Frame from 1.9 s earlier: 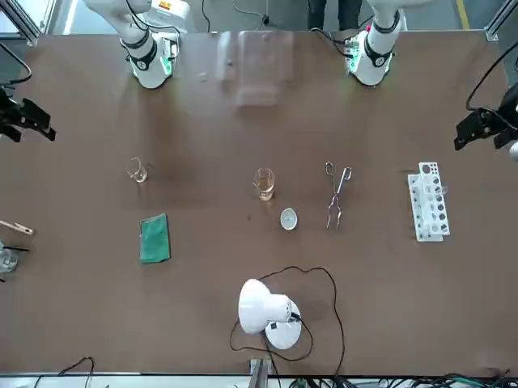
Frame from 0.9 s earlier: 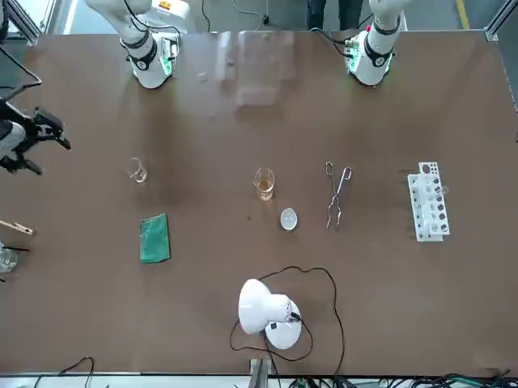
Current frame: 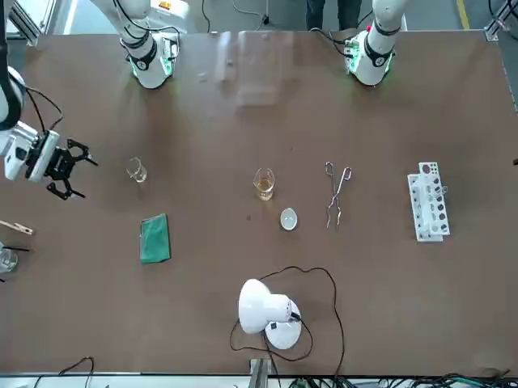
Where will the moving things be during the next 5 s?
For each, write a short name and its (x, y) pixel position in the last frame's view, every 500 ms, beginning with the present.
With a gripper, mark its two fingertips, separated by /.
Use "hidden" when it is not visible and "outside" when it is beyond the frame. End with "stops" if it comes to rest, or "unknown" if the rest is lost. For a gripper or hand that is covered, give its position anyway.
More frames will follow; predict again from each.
left gripper: (97, 165)/(84, 196) (112, 168)/(103, 198) (118, 161)/(112, 189) (123, 158)/(119, 185) (128, 156)/(124, 183) (132, 154)/(129, 180) (132, 156)/(129, 183) (135, 158)/(131, 185) (138, 159)/(135, 186) (142, 160)/(139, 187) (146, 162)/(144, 189)
right gripper: (514, 162)/(516, 200) (493, 175)/(505, 212) (469, 183)/(479, 216) (456, 184)/(464, 215) (445, 184)/(452, 212) (434, 183)/(439, 209) (432, 184)/(438, 208) (431, 188)/(435, 205) (431, 190)/(434, 203) stops

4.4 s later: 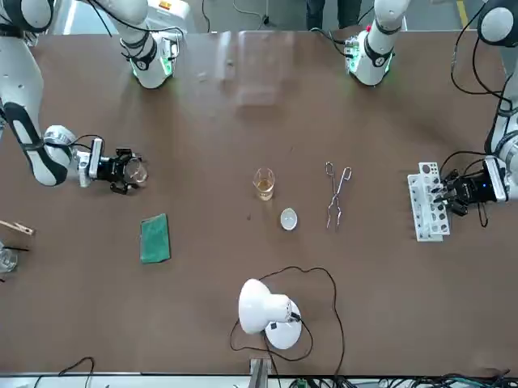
small glass beaker: (137, 171) (137, 171) (137, 171) (137, 171) (136, 173) (135, 174) (137, 174) (143, 174) (155, 176) (172, 176) (191, 176)
left gripper: (141, 159)/(138, 187) (146, 161)/(143, 189) (146, 163)/(144, 190) (146, 164)/(144, 189) (147, 168)/(145, 186) (146, 170)/(145, 184) (147, 171)/(146, 183) (153, 172)/(152, 184) (164, 173)/(163, 186) (181, 173)/(180, 186) (201, 174)/(200, 187)
right gripper: (431, 191)/(434, 201) (431, 191)/(433, 201) (432, 191)/(435, 199) (434, 189)/(436, 197) (435, 188)/(437, 196) (434, 187)/(437, 194) (434, 186)/(436, 194) (436, 185)/(438, 193) (437, 184)/(439, 192) (439, 183)/(441, 191) (444, 182)/(445, 190)

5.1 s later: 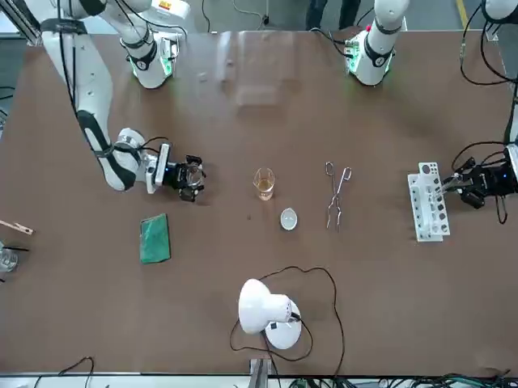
small glass beaker: (194, 175) (214, 169) (220, 168) (222, 165) (223, 162) stops
glass test tube: (442, 188) (448, 186) (430, 189) (393, 197) (352, 205) (315, 198) (294, 193) (288, 187) (284, 181) (286, 181) (288, 183)
left gripper: (205, 174)/(203, 188) (223, 167)/(222, 180) (228, 165)/(227, 179) (230, 162)/(229, 176) (231, 158)/(231, 172) (231, 156)/(231, 169) stops
right gripper: (444, 182)/(446, 190) (450, 176)/(452, 185) (427, 182)/(427, 192) (389, 191)/(388, 201) (347, 200)/(346, 210) (311, 194)/(310, 203) (290, 189)/(289, 197) (283, 183)/(282, 191) (278, 176)/(278, 185) stops

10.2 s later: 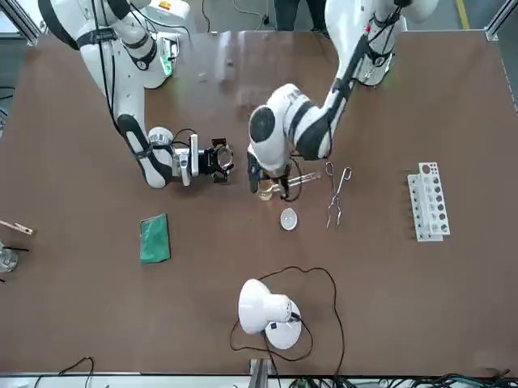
small glass beaker: (225, 158) (226, 157) (232, 153) (241, 149) (249, 146) (257, 143) (264, 140) (268, 140) (270, 144) (271, 148) (271, 151)
glass test tube: (295, 182) (328, 207) (377, 217) (420, 199) (438, 181) (443, 180) (444, 187) (444, 187) (443, 188) (440, 191) (435, 191)
left gripper: (233, 154)/(234, 167) (235, 152)/(235, 165) (240, 147)/(241, 161) (250, 142)/(251, 156) (258, 138)/(259, 151) (265, 133)/(266, 147) (273, 129)/(273, 143) (278, 128)/(277, 142) (279, 133)/(278, 146) (281, 138)/(279, 150) (281, 141)/(280, 152)
right gripper: (279, 183)/(283, 192) (310, 205)/(312, 214) (363, 212)/(362, 223) (412, 193)/(410, 203) (435, 174)/(435, 183) (444, 172)/(444, 181) (445, 179)/(446, 188) (445, 180)/(446, 189) (444, 182)/(445, 191) (442, 184)/(443, 192) (438, 185)/(440, 194)

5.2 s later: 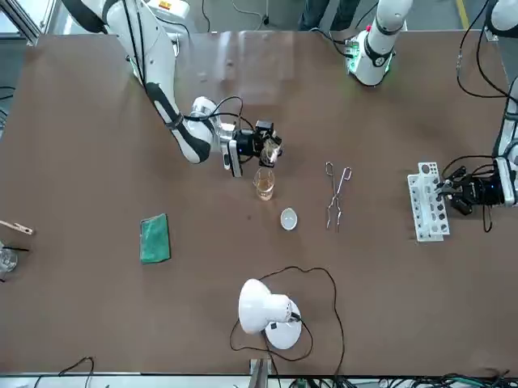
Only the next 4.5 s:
small glass beaker: (270, 152) (270, 153) (270, 154) (270, 156) (270, 158) (270, 160) (270, 162) stops
left gripper: (281, 142)/(280, 153) (280, 144)/(280, 154) (280, 145)/(280, 154) (280, 146)/(280, 155) (280, 148)/(280, 157) (280, 150)/(280, 158) (280, 151)/(280, 158) (280, 154)/(279, 159) stops
right gripper: (437, 186)/(439, 194) (434, 188)/(436, 196) (431, 190)/(434, 199) (430, 190)/(433, 201) (432, 188)/(435, 208) (447, 178)/(453, 212) (475, 166)/(484, 200) (484, 153)/(489, 193) (462, 159)/(474, 199) (439, 166)/(461, 203)

